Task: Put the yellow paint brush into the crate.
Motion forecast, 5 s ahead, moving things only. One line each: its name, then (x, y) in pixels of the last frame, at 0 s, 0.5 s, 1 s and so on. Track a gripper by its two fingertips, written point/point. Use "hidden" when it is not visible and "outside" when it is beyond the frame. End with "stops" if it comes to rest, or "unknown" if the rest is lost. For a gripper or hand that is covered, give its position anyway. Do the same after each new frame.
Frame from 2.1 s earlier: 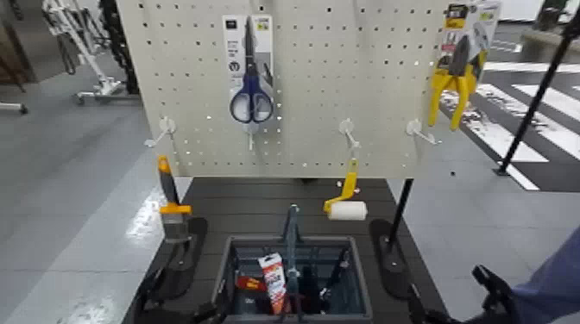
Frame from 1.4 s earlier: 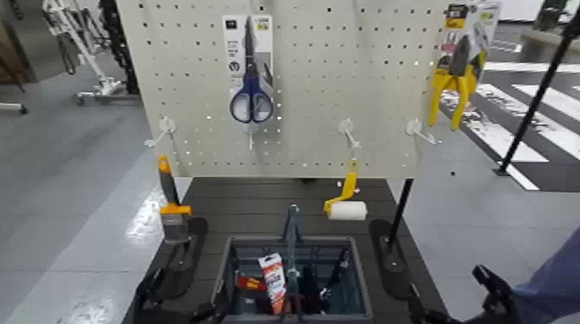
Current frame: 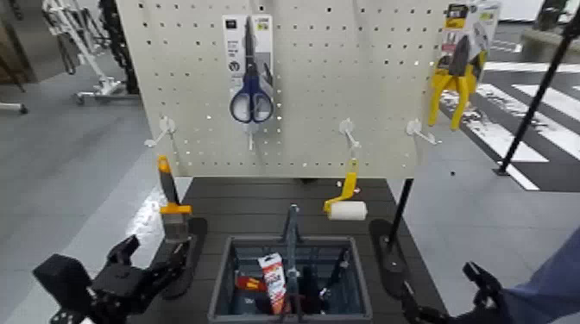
yellow and gray paint brush: (172, 205) (172, 205) (172, 205) (172, 205) (172, 205) (176, 205) (180, 206) (181, 207) (177, 209) (173, 211) (194, 215)
robot's left gripper: (137, 243)/(183, 252) (129, 229)/(171, 237) (126, 213)/(164, 221) (133, 195)/(167, 206) (156, 186)/(186, 198) (179, 184)/(196, 191) (191, 184)/(192, 185) (190, 183)/(191, 184) (189, 179)/(190, 179) (178, 184)/(179, 184) (196, 178)/(197, 178)
robot's right gripper: (407, 291)/(469, 271) (404, 290)/(464, 270) (398, 289)/(457, 268) (392, 288)/(450, 265) (386, 286)/(443, 263) (386, 285)/(442, 262) (386, 286)/(442, 263) (385, 286)/(441, 263) (388, 287)/(444, 263) (393, 288)/(450, 264) (394, 288)/(450, 265)

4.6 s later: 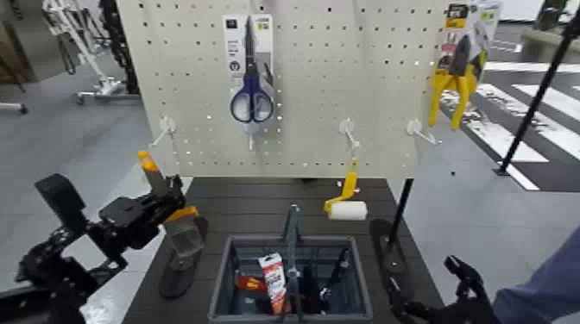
yellow and gray paint brush: (172, 211) (199, 216) (226, 221) (244, 234) (253, 252) (255, 264) (256, 276) (259, 280) (261, 270) stops
robot's left gripper: (181, 184)/(182, 184) (200, 178)/(201, 179) (234, 186)/(234, 187) (258, 206)/(259, 207) (263, 224)/(263, 224) (265, 238)/(266, 239) (265, 248)/(268, 249) (254, 250)/(272, 258) (243, 250)/(269, 263) (236, 244)/(269, 262) (220, 256)/(266, 277)

